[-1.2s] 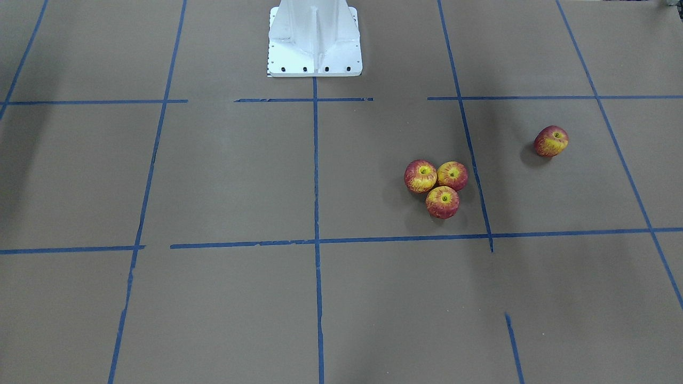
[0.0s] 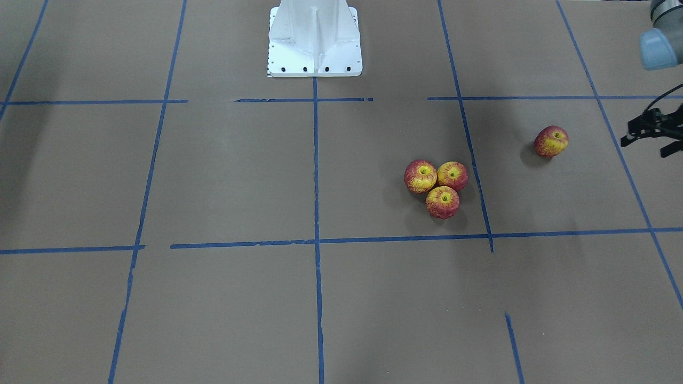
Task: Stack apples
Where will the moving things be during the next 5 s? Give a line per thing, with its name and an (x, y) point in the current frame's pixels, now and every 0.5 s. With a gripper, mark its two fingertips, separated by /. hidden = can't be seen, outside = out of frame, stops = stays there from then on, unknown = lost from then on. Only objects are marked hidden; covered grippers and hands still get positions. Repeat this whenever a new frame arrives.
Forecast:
red-yellow apple: (551, 141) (551, 141) (550, 141) (547, 138) (543, 136) (538, 133) (497, 139) (479, 149) (462, 159) (445, 169) (445, 170)
robot's left gripper: (662, 153)/(625, 143) (587, 158)/(553, 152) (574, 150)/(542, 146) (565, 144)/(533, 141) (560, 143)/(530, 140) (545, 136)/(521, 131) (504, 141)/(480, 136) (475, 165)/(449, 161) (461, 166)/(434, 163) (452, 168)/(425, 167) (452, 168)/(425, 167)

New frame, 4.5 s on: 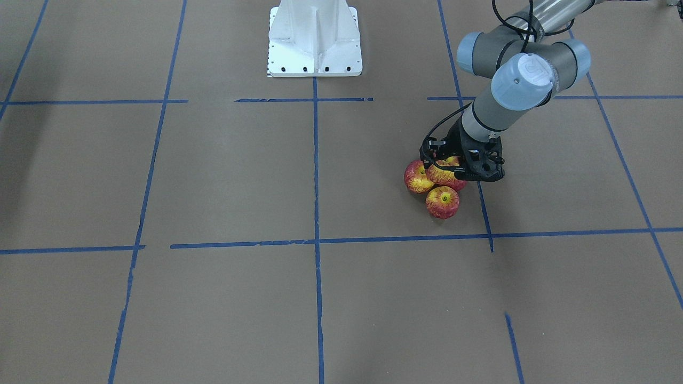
robot's left gripper: (452, 168)/(425, 167) (452, 168)/(425, 167) (457, 169)/(429, 168) (457, 171)/(430, 170) (459, 172)/(428, 170) (470, 166)/(433, 165) (540, 157)/(498, 154) (678, 147)/(632, 138) outside outside outside

